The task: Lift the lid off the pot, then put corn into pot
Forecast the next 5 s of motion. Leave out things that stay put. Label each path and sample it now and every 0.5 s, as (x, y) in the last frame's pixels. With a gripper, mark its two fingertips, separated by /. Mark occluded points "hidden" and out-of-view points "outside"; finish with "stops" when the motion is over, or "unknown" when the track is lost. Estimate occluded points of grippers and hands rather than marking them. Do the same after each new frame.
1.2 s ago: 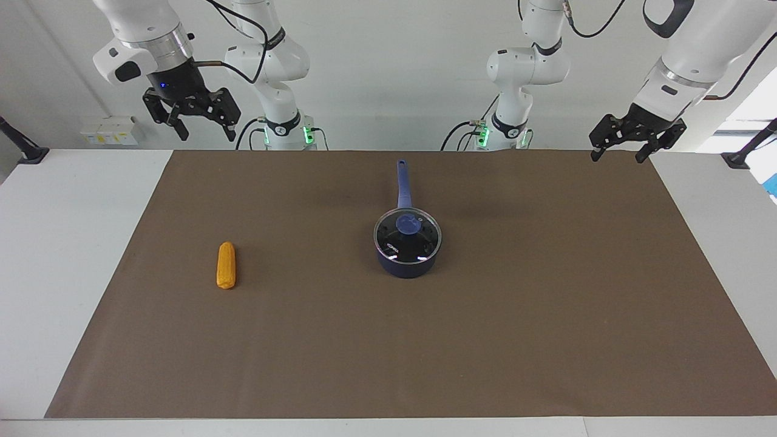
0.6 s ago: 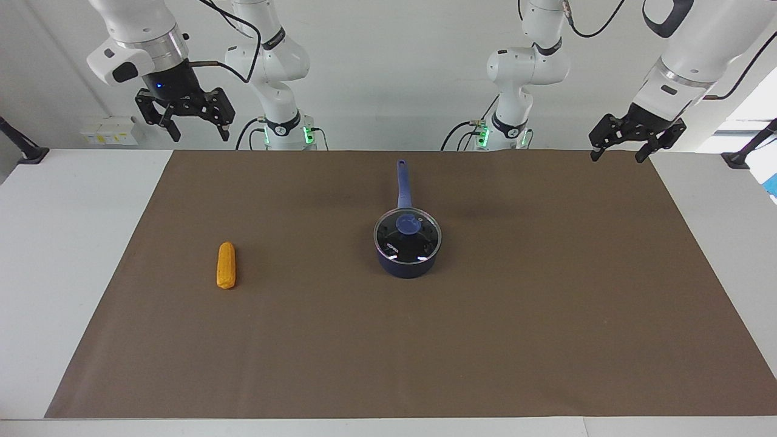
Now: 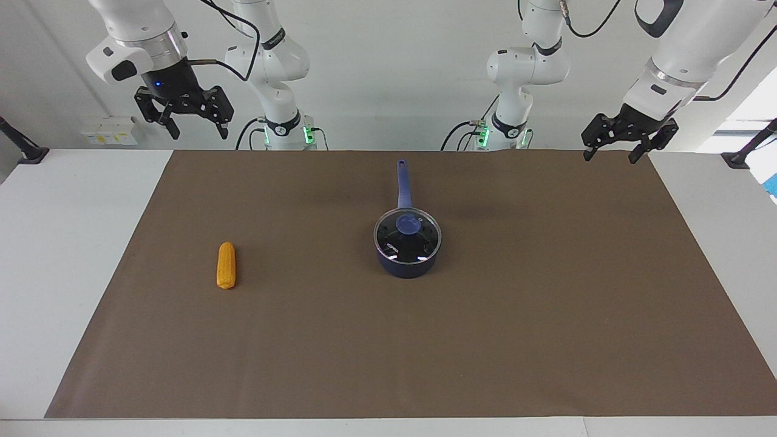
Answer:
yellow corn cob: (226, 265) (226, 265) (226, 265) (226, 265) (226, 265) (227, 266) (229, 267) (229, 267) (226, 263) (261, 251) (299, 238)
glass lid with blue knob: (408, 234) (408, 234) (408, 234) (408, 234) (408, 234) (408, 234) (407, 234) (399, 228) (417, 230) (455, 237) (495, 243)
robot's left gripper: (589, 158)/(632, 160) (548, 172)/(590, 178) (486, 187)/(525, 192) (424, 218)/(460, 221) (403, 219)/(438, 221) (390, 221)/(424, 221) (395, 226)/(429, 226) (393, 222)/(415, 222) (408, 222)/(431, 220) (458, 230)/(481, 228) (488, 236)/(510, 237)
robot's right gripper: (178, 136)/(223, 136) (184, 168)/(226, 169) (192, 214)/(231, 215) (195, 263)/(231, 262) (208, 270)/(242, 266) (222, 271)/(235, 269) (224, 271)/(237, 269) (224, 271)/(237, 269) (219, 268)/(233, 265) (240, 239)/(255, 238) (292, 237)/(307, 237)

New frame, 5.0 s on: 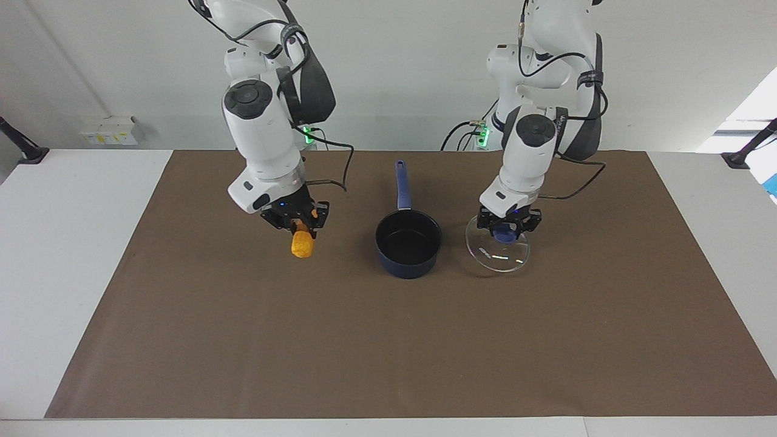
yellow corn cob: (302, 237) (361, 233) (403, 242) (408, 242) (407, 244) stops
glass lid with blue knob: (498, 244) (548, 253) (554, 261) stops
robot's left gripper: (492, 236)/(514, 237) (544, 244)/(567, 248) (544, 249)/(579, 255) (550, 248)/(586, 251) (583, 219)/(624, 220) (601, 192)/(643, 192) (608, 157)/(651, 157) stops
robot's right gripper: (297, 236)/(312, 236) (355, 233)/(370, 234) (399, 243)/(413, 243) (403, 242)/(416, 243) (401, 241)/(417, 242) (385, 238)/(420, 239) (312, 210)/(351, 213) (229, 179)/(270, 183) (208, 149)/(250, 153) (158, 119)/(200, 125) (164, 125)/(206, 132)

